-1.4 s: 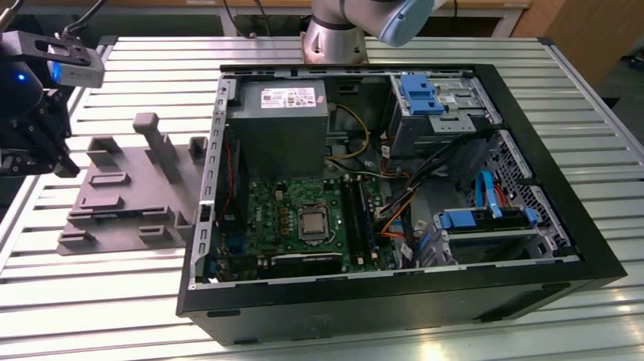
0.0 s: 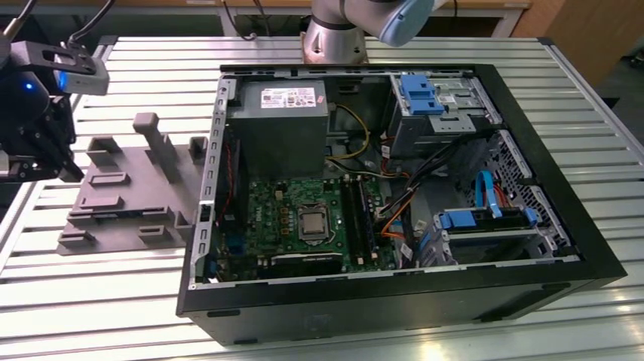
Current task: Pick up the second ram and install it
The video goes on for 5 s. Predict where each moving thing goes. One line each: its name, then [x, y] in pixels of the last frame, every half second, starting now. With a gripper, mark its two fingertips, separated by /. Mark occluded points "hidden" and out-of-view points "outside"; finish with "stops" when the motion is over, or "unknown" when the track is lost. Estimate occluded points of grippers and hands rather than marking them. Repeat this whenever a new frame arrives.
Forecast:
gripper: [79, 183]/[79, 184] [80, 185]/[80, 185] [81, 186]/[81, 186] [83, 187]/[83, 187] [84, 188]/[84, 188] [85, 189]/[85, 189] [87, 190]/[86, 190] [88, 191]/[87, 191] [89, 192]/[88, 192] stops

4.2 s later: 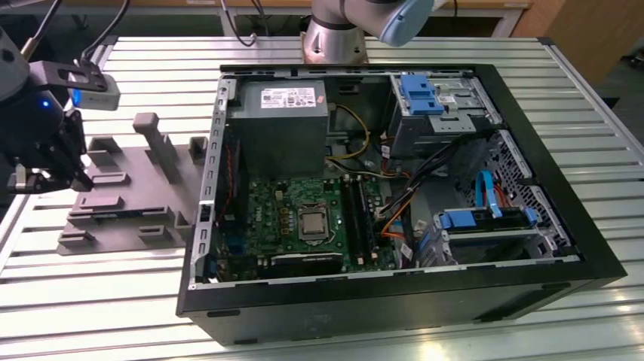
gripper: [89, 192]/[89, 192] [91, 193]/[91, 193] [93, 193]/[93, 194] [94, 194]/[94, 195] [95, 195]/[95, 196] [97, 196]/[96, 197] [98, 198]/[98, 198] stops

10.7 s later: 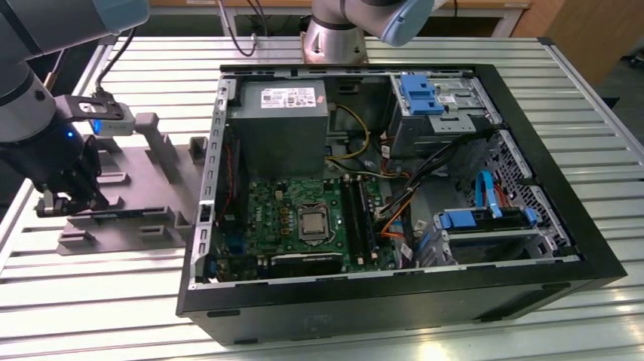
gripper: [104, 210]/[104, 210] [105, 206]/[103, 214] [106, 201]/[101, 220] [107, 202]/[102, 220] [109, 203]/[103, 221] [110, 204]/[105, 222] [111, 205]/[106, 223] stops

